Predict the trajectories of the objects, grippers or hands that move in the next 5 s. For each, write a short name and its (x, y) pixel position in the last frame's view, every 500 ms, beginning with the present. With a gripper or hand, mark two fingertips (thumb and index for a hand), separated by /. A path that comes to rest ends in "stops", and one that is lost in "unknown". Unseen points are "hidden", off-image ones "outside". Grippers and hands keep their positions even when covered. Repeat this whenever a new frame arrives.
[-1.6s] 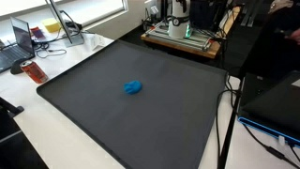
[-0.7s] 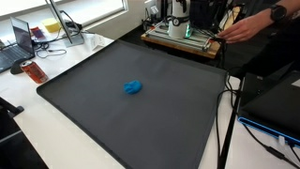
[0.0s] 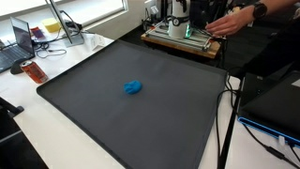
thin wooden stick: (208, 27) (209, 20) (209, 14) (209, 13) (209, 14) (202, 20) (186, 32) (178, 40) (180, 52) (173, 73) (155, 88)
human hand on the left: (210, 24)/(205, 28) (210, 19)/(206, 22) (211, 13)/(206, 16) (212, 13)/(207, 16) (216, 16)/(211, 20) outside outside outside outside outside outside
gripper: (185, 11)/(206, 12) (192, 6)/(215, 3) (197, 5)/(217, 1) (204, 5)/(210, 4) (206, 5)/(209, 4) (202, 10)/(206, 10) (179, 28)/(182, 28) (175, 31)/(177, 31) (179, 38)/(182, 39) (175, 66)/(178, 67) (153, 80)/(156, 82)

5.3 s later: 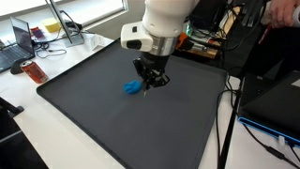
thin wooden stick: (145, 92) (137, 96) (129, 97) (125, 95) (124, 94) (124, 92) hidden hidden hidden hidden hidden
white VR controller: (297, 15) (298, 19) (298, 23) (298, 25) (294, 27) (282, 28) (270, 28) (255, 27) (237, 24) hidden hidden
human hand on the right: (297, 12)/(289, 25) (297, 15)/(288, 28) (298, 18)/(288, 31) (298, 21)/(288, 33) (294, 21)/(282, 35) (284, 23)/(268, 36) (272, 26)/(255, 38) (259, 27)/(240, 35) (242, 23)/(226, 29) outside outside
gripper: (145, 86)/(147, 88) (137, 93)/(139, 95) (131, 93)/(133, 95) (128, 92)/(130, 94) (127, 92)/(129, 94) (126, 85)/(128, 88) (127, 85)/(129, 87) (123, 88)/(124, 91) (116, 87)/(118, 90) (110, 86)/(111, 88) (111, 86)/(112, 88)

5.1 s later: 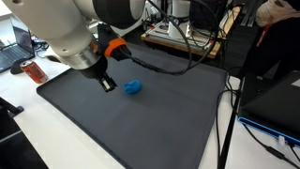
thin wooden stick: hidden hidden (109, 85) (111, 85) (111, 87) (108, 86) (102, 83) (98, 75) (100, 70) (104, 70) (109, 74)
white VR controller: hidden hidden (269, 2) (258, 3) (249, 3) hidden hidden hidden hidden hidden hidden
human hand on the right: outside outside (273, 3)/(262, 7) (264, 6)/(252, 9) (254, 7)/(241, 8) (253, 3)/(241, 4) outside outside outside outside outside
gripper: (111, 86)/(112, 88) (108, 85)/(109, 87) (105, 81)/(106, 83) (104, 80)/(105, 82) (104, 82)/(105, 83) (101, 81)/(101, 82) (95, 77)/(95, 78) (91, 70)/(91, 70) (94, 65)/(94, 65) (97, 64)/(98, 64) (104, 68)/(104, 68)

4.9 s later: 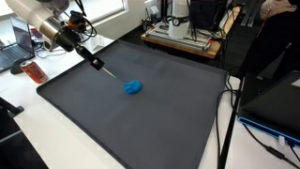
thin wooden stick: (109, 72) (109, 77) (113, 85) (118, 86) (121, 87) (124, 87) (126, 87) (132, 84) (138, 81) (143, 78) (140, 67)
gripper: (102, 68)/(102, 67) (103, 72)/(103, 72) (109, 80)/(109, 79) (114, 80)/(114, 80) (117, 78)/(118, 77) (123, 79)/(125, 79) (125, 79)/(127, 79) (133, 75)/(135, 75) (138, 72)/(140, 72) (142, 71)/(143, 71) (137, 60)/(139, 60)

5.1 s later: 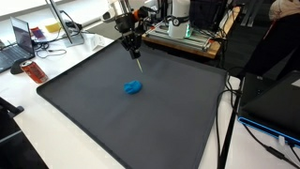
thin wooden stick: (139, 65) (133, 60) (128, 68) (124, 75) (123, 78) (125, 79) (129, 80) (131, 80) (130, 79) (129, 78) (128, 75)
gripper: (136, 58)/(137, 58) (129, 53)/(130, 52) (125, 62)/(126, 61) (119, 68)/(120, 68) (120, 72)/(120, 72) (121, 73)/(121, 73) (124, 75)/(124, 75) (129, 76)/(130, 76) (131, 76)/(131, 76) (126, 72)/(126, 72) (123, 69)/(123, 69)

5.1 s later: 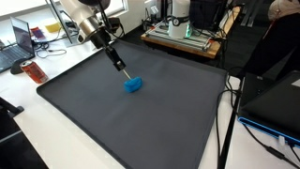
thin wooden stick: (127, 75) (127, 74) (126, 71) (119, 74) (118, 73) (118, 74) (118, 75) (116, 77) (116, 79) (120, 81) (122, 84)
gripper: (123, 69)/(123, 69) (121, 67)/(122, 67) (121, 64)/(121, 64) (114, 66)/(114, 66) (113, 66)/(114, 66) (114, 67)/(114, 67) (115, 68)/(114, 68) (114, 72)/(113, 72) (114, 73)/(113, 72) (122, 75)/(121, 75) (125, 78)/(124, 77)

